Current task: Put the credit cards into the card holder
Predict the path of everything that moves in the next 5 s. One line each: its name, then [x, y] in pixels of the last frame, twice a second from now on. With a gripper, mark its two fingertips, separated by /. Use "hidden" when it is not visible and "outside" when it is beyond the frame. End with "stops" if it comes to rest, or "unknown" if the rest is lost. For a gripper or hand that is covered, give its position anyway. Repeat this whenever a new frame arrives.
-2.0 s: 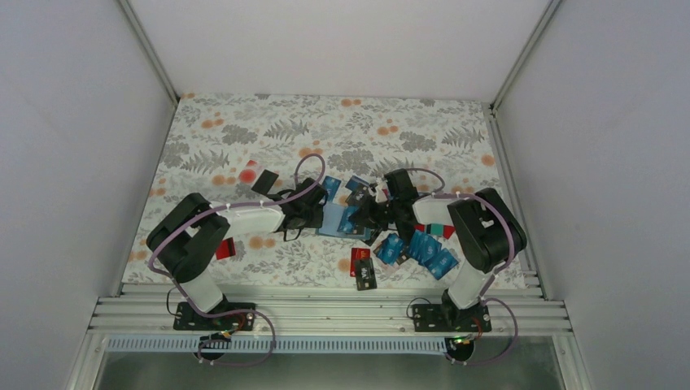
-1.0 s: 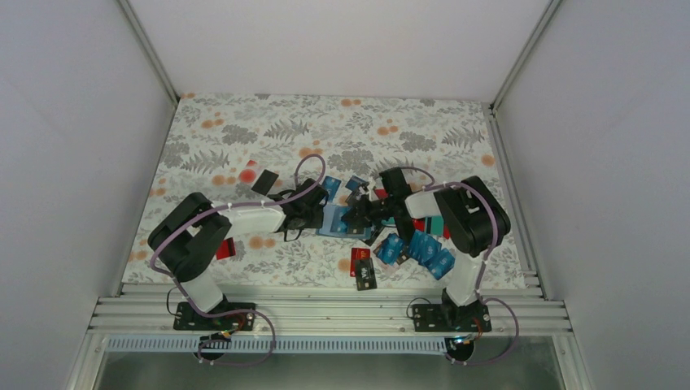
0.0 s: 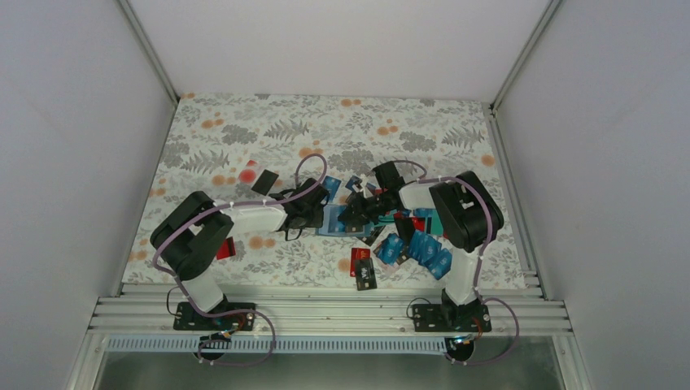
robot's left gripper: [312, 215]/[314, 215] [312, 215]/[314, 215] [311, 214]/[312, 214] [313, 214]/[314, 214] [314, 214]/[315, 214] [314, 214]/[315, 214] [314, 215]/[316, 215] [314, 215]/[316, 215] [307, 213]/[318, 214] [324, 215]/[333, 216] [326, 221]/[335, 221]
robot's right gripper: [339, 219]/[339, 220] [337, 220]/[338, 221] [329, 217]/[333, 220] [328, 215]/[341, 220] [334, 213]/[353, 216] [349, 215]/[351, 215] [349, 219]/[350, 218] [341, 219]/[347, 218] [339, 212]/[345, 210] [345, 220]/[346, 220] [345, 224]/[346, 223]

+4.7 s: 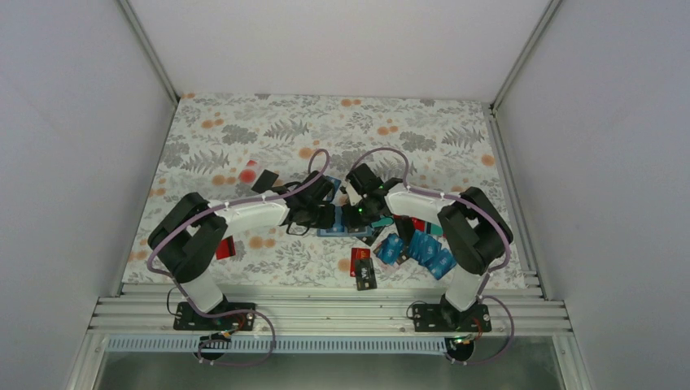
robot's left gripper: [326, 220]/[334, 221] [324, 221]/[336, 222] [321, 222]/[337, 223] [328, 222]/[339, 222] [336, 219]/[342, 219] [349, 214]/[359, 216] [354, 218]/[374, 223] [361, 237]/[376, 245] [365, 235]/[380, 244] [330, 232]/[347, 240] [322, 230]/[337, 236]
robot's right gripper: [346, 223]/[347, 223] [344, 223]/[346, 223] [344, 223]/[345, 223] [344, 223]/[345, 223] [347, 222]/[350, 221] [369, 209]/[377, 208] [376, 218]/[390, 220] [376, 254]/[392, 257] [382, 249]/[407, 257] [377, 243]/[403, 252] [378, 249]/[396, 254]

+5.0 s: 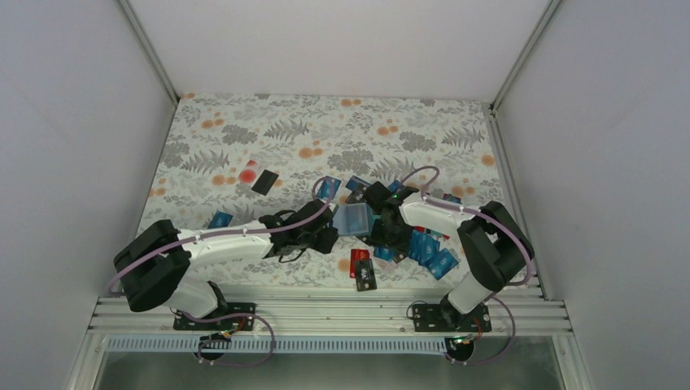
blue credit card: [384, 249] [383, 252] [382, 251] [375, 244] [368, 238] [361, 226] [352, 209] [344, 193] [347, 185] [350, 176] [351, 172]
robot's left gripper: [322, 230]/[337, 236] [320, 229]/[334, 235] [326, 224]/[341, 229] [335, 214]/[347, 215] [349, 221]/[360, 223] [361, 221]/[362, 221] [353, 205]/[353, 205] [342, 181]/[342, 181] [347, 169]/[348, 169] [346, 164]/[346, 164] [347, 161]/[347, 161]
robot's right gripper: [378, 249]/[397, 254] [375, 249]/[393, 252] [375, 249]/[392, 252] [367, 240]/[384, 243] [359, 234]/[376, 236] [357, 233]/[372, 234] [354, 215]/[385, 219] [350, 191]/[363, 192] [355, 183]/[360, 182] stops

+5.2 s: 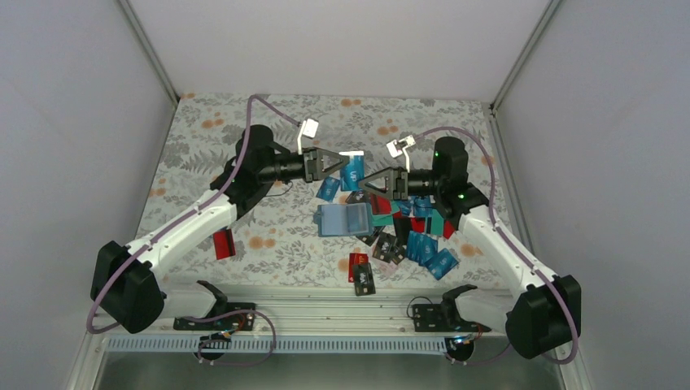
blue credit card: [351, 171] [350, 173] [351, 189] [352, 208] [352, 223] [349, 222] [346, 221] [347, 219] [345, 220] [341, 222] [339, 222]
robot's left gripper: [347, 160]/[348, 160] [343, 166]/[345, 166] [315, 196]/[332, 196] [305, 214]/[329, 216] [310, 216]/[328, 217] [315, 217]/[325, 217] stops
robot's right gripper: [359, 184]/[359, 183] [358, 185]/[358, 185] [365, 210]/[366, 210] [363, 227]/[364, 227] [357, 230]/[358, 230] [354, 229]/[355, 229] [352, 227]/[353, 227] [350, 223]/[351, 223] [349, 226]/[350, 226] [345, 228]/[346, 229] [344, 229]/[345, 230]

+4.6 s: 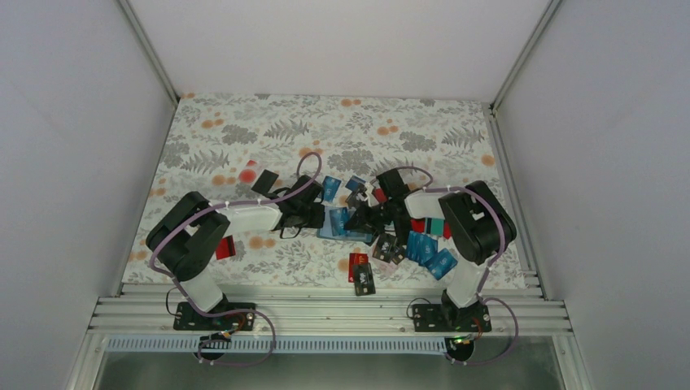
robot's left gripper: [317, 217]/[322, 218] [317, 218]/[321, 218] [316, 221]/[321, 221] [315, 225]/[320, 224] [315, 226]/[319, 225] [315, 226]/[319, 226] [315, 227]/[319, 226] [304, 222]/[314, 222] [314, 224]/[330, 223] [322, 230]/[338, 229] [325, 227]/[341, 226]
robot's right gripper: [345, 228]/[346, 229] [343, 230]/[344, 230] [339, 231]/[340, 231] [334, 230]/[343, 233] [340, 226]/[356, 227] [350, 229]/[352, 229] [346, 232]/[349, 232] [345, 228]/[350, 228] [354, 223]/[363, 222] [364, 228]/[372, 227] [364, 228]/[372, 227]

